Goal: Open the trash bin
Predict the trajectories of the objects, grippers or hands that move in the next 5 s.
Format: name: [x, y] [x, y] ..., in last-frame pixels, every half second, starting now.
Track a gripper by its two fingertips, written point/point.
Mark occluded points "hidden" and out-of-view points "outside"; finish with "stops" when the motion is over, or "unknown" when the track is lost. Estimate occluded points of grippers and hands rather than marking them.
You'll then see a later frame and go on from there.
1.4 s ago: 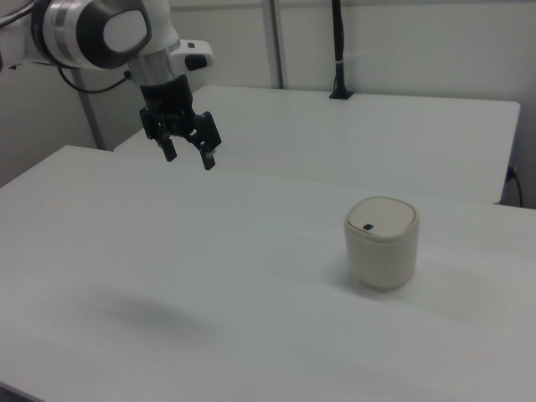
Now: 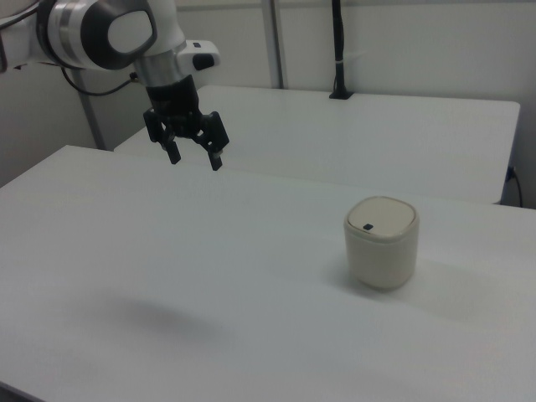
cream trash bin lid: [382, 216] [382, 216] [382, 216] [382, 216] [382, 216] [382, 213] [383, 211] [386, 201] [391, 188] [393, 183] [393, 183]
gripper: [216, 168]/[179, 162] [257, 159]/[222, 155] [321, 158]/[319, 157] [361, 197]/[361, 197] [371, 217]/[370, 216] [372, 219]/[372, 219] [372, 218]/[372, 218] [357, 164]/[357, 164] [286, 139]/[286, 139] [206, 144]/[206, 143] [189, 156]/[186, 154]

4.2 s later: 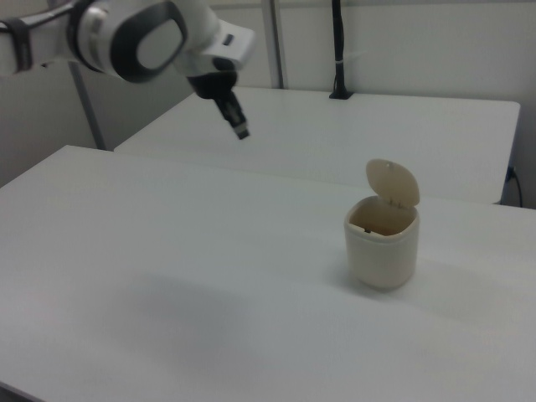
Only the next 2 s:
gripper: [246, 136]/[246, 136] [189, 153]/[188, 151] [193, 160]/[182, 156] [210, 163]/[173, 157] [201, 168]/[165, 161]

